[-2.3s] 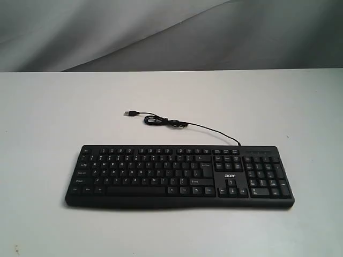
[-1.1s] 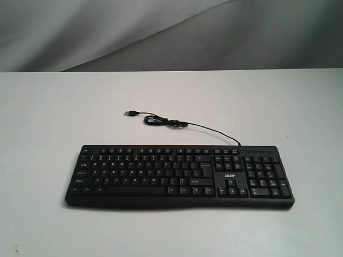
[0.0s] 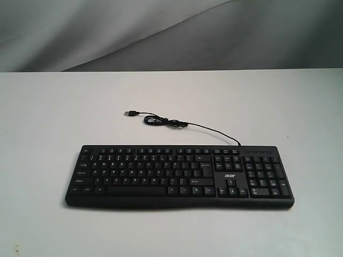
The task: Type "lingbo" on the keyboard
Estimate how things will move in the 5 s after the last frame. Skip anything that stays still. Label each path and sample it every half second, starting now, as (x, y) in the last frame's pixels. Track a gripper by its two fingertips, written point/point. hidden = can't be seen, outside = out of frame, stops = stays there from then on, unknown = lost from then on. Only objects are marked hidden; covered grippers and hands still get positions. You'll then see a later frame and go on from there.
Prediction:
robot's right gripper: outside (323, 131)/(323, 131) (210, 134)/(210, 134) (164, 152)/(164, 152) (151, 172)/(151, 172) (155, 149)/(155, 149) (163, 151)/(163, 151) (165, 158)/(165, 158) (166, 163)/(166, 163) (164, 164)/(164, 164) (165, 166)/(165, 166)

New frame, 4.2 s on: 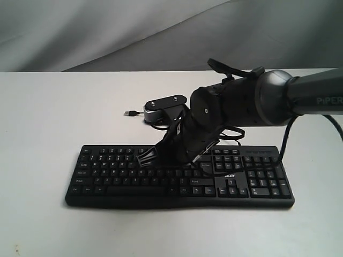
robot's right gripper: (164, 164)/(164, 164) (164, 164)/(164, 164) (165, 165)/(165, 165) (165, 167)/(165, 167) (165, 169)/(165, 169) (158, 156)/(158, 156) (151, 154)/(151, 154) (156, 156)/(156, 156) (156, 159)/(156, 159) stops

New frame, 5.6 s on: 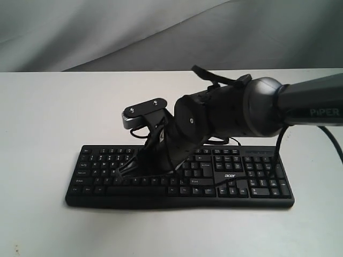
robot's right gripper: (146, 169)/(146, 169) (138, 168)/(138, 168) (138, 169)/(138, 169) (139, 173)/(139, 173) (139, 173)/(139, 173) (141, 177)/(141, 177) (138, 170)/(138, 170) (129, 157)/(129, 157) (130, 160)/(130, 160) (129, 165)/(129, 165) (129, 165)/(129, 165)

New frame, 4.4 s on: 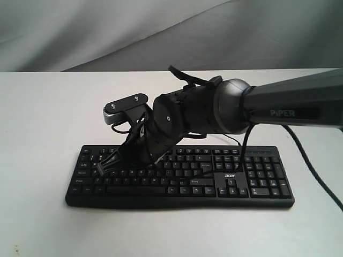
robot's right gripper: (128, 163)/(128, 163) (129, 166)/(129, 166) (129, 165)/(129, 165) (129, 166)/(129, 166) (130, 169)/(130, 169) (128, 158)/(128, 158) (134, 171)/(134, 171) (129, 172)/(129, 172) (132, 177)/(132, 177) (132, 178)/(132, 178) (135, 153)/(135, 153)

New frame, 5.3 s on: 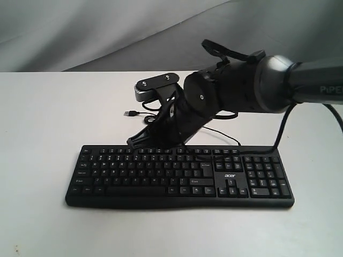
robot's right gripper: (156, 142)/(156, 142) (167, 146)/(167, 146) (164, 151)/(164, 151) (164, 154)/(164, 154) (166, 161)/(166, 161) (164, 158)/(164, 158) (172, 134)/(172, 134) (239, 31)/(239, 31) outside outside outside

